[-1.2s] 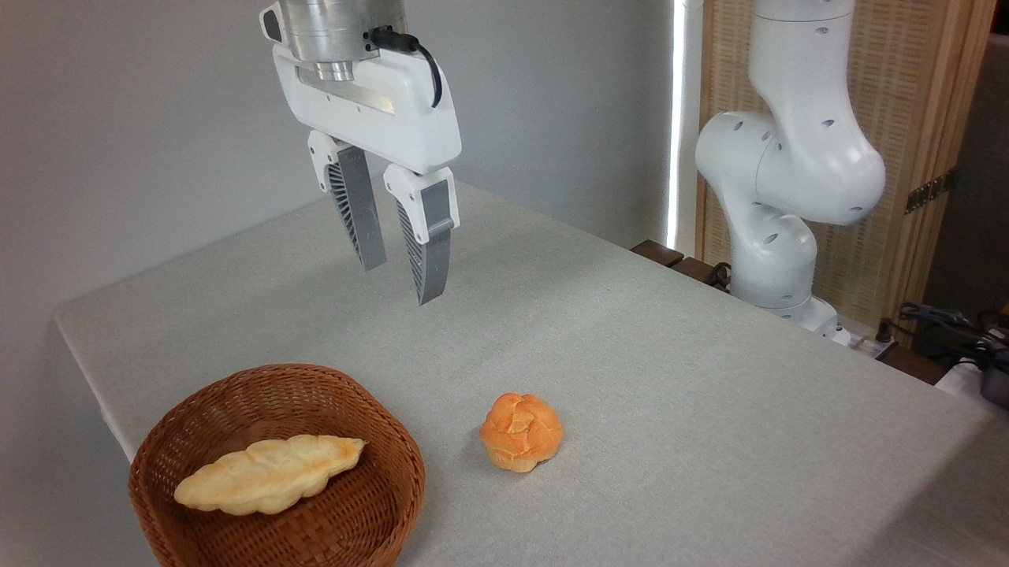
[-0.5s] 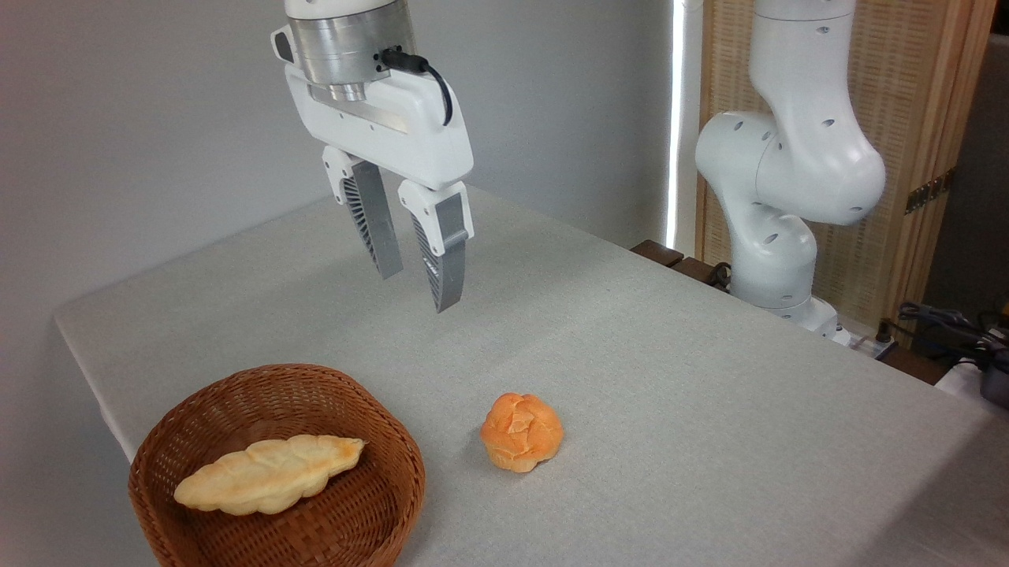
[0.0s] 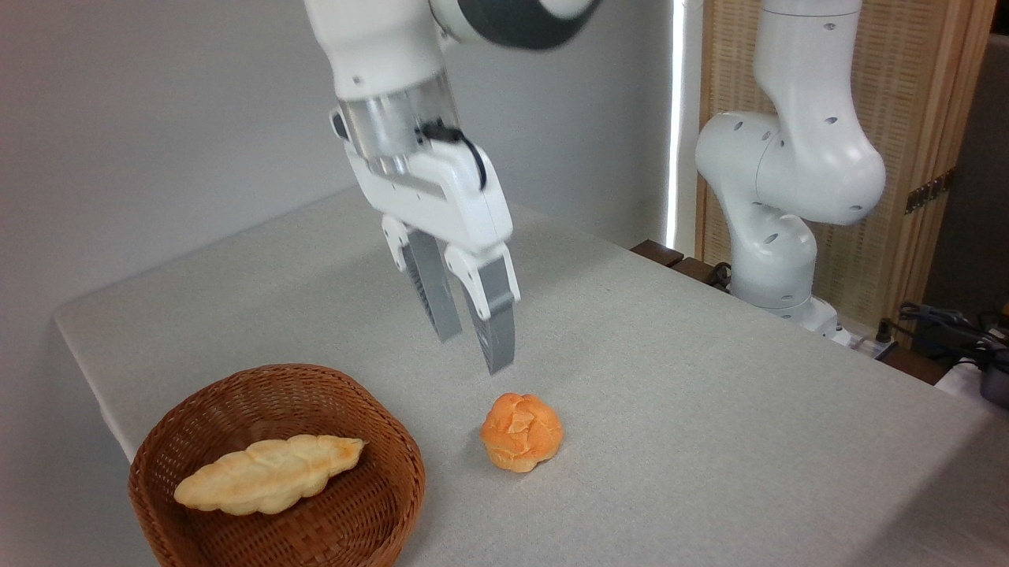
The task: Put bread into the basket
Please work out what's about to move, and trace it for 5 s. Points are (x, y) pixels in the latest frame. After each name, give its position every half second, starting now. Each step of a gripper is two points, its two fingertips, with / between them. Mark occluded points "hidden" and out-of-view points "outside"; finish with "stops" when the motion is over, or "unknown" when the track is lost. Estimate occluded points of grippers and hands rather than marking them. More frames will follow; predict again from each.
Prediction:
round orange bread roll: (522, 432) (522, 432) (524, 433) (522, 429) (523, 428) (504, 416) (397, 361) (290, 446) (288, 468) (286, 491) (285, 504)
robot gripper: (451, 337)/(501, 369) (486, 391)/(547, 430) (493, 409)/(551, 445) (496, 413)/(551, 446) (504, 411)/(546, 439) (491, 398)/(521, 422) (389, 340)/(415, 369) (288, 427)/(306, 458) (306, 405)/(332, 443) (324, 383)/(358, 427) (346, 352)/(389, 397)

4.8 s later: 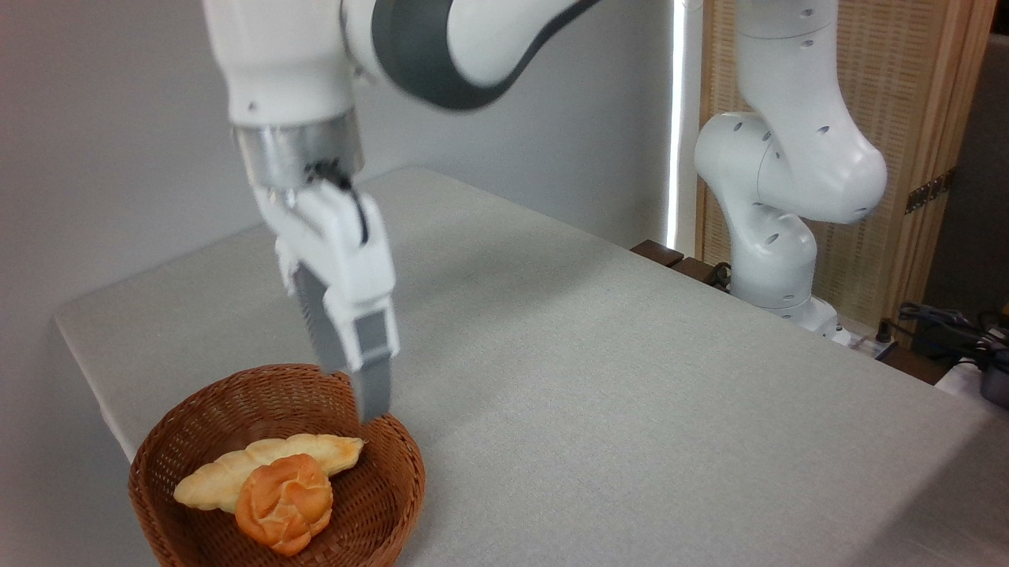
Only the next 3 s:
robot gripper: (334, 370)/(374, 417) (365, 324)/(412, 365) (383, 296)/(436, 334) (384, 296)/(437, 334) (385, 296)/(438, 334) (389, 298)/(443, 335) (372, 294)/(430, 329)

